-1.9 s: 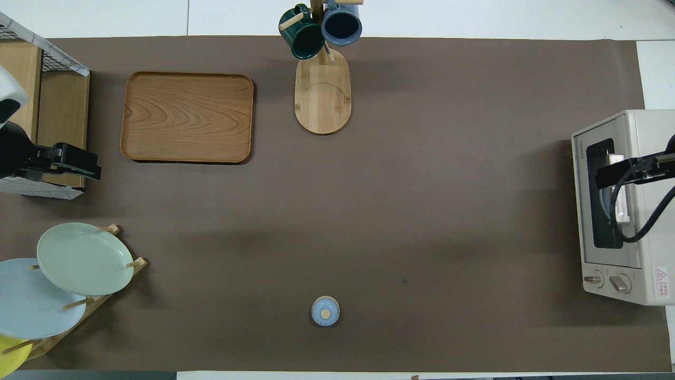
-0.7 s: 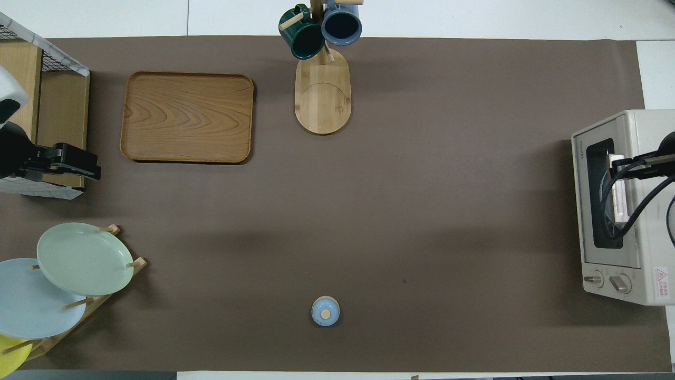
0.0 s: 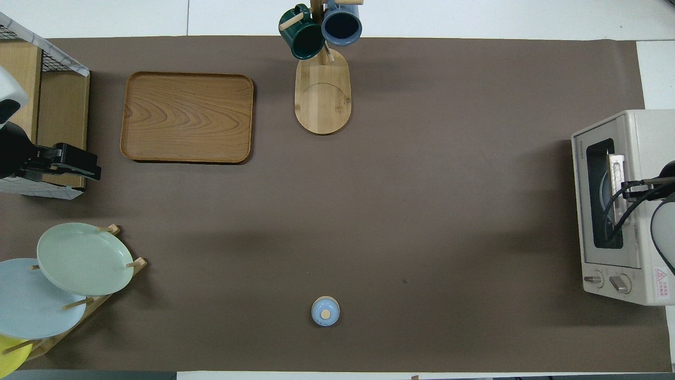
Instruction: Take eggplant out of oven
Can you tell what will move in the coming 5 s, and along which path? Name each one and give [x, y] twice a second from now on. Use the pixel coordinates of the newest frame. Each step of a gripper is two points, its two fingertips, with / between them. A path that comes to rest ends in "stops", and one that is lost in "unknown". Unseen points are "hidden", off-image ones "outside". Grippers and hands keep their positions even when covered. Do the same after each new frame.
toaster oven door: [604, 192] [604, 192] [601, 192] [575, 194] [553, 197] [549, 197] stops
robot's right gripper: [632, 196]/[631, 196] [621, 199]/[621, 199] [611, 198]/[611, 198] [553, 199]/[553, 199] [515, 197]/[514, 197] [509, 197]/[509, 197] [507, 196]/[506, 196] [493, 193]/[493, 193] [561, 190]/[539, 187] [563, 194]/[545, 194] [544, 196]/[542, 196]

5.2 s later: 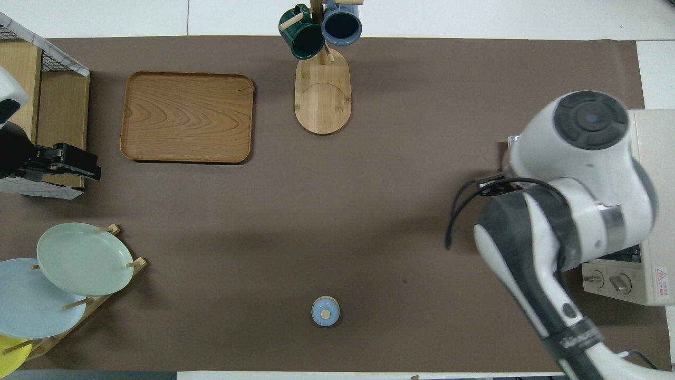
toaster oven door: [545, 198] [545, 198] [545, 198] [545, 198] [545, 198] [545, 198] [545, 198] [551, 197] [573, 194] [597, 192] [604, 192]
small light blue plate: hidden [426, 183] [339, 199] [324, 210] stops
dark purple eggplant: hidden [437, 182] [354, 203] [337, 214] [336, 215] [336, 215] [336, 215] [336, 215] [330, 212] [279, 179] [197, 130]
robot's left gripper: [93, 172]/[37, 174] [93, 172]/[37, 174] [93, 172]/[37, 174] [93, 173]/[38, 175] [104, 170]/[49, 171] [261, 183]/[216, 180] [343, 203]/[305, 197] [354, 213]/[318, 206] [346, 213]/[325, 209] [298, 177]/[286, 177] [184, 126]/[172, 127]
robot's right gripper: [503, 190]/[502, 190] [374, 189]/[373, 189] [296, 197]/[295, 197] [292, 202]/[279, 199] [385, 158]/[382, 158] [491, 190]/[490, 190] [501, 204]/[500, 204] [508, 204]/[507, 204] [557, 190]/[557, 190] [617, 188]/[611, 189] [631, 190]/[616, 193]

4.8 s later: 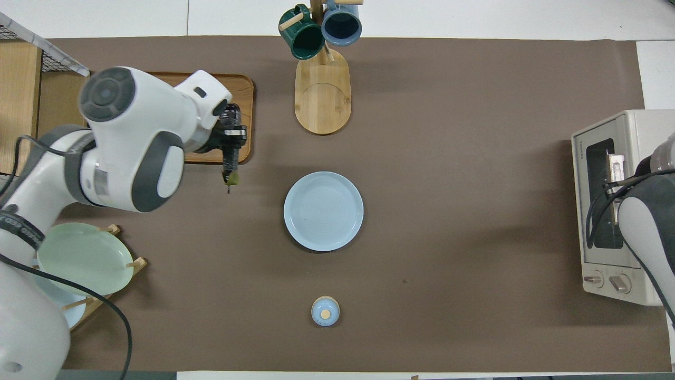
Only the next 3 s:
dark purple eggplant: [230, 146] [171, 117] [174, 119] stops
robot's left gripper: [233, 140]/[220, 141] [177, 112]/[165, 114] [182, 115]/[163, 116] [148, 103]/[108, 108] [65, 132]/[10, 138] [69, 186]/[13, 191] [63, 182]/[5, 186]
robot's right gripper: [626, 193]/[615, 195] [642, 188]/[618, 192] [631, 187]/[579, 199] [638, 187]/[584, 198] [639, 183]/[585, 193] [641, 176]/[586, 185] [645, 172]/[589, 180]

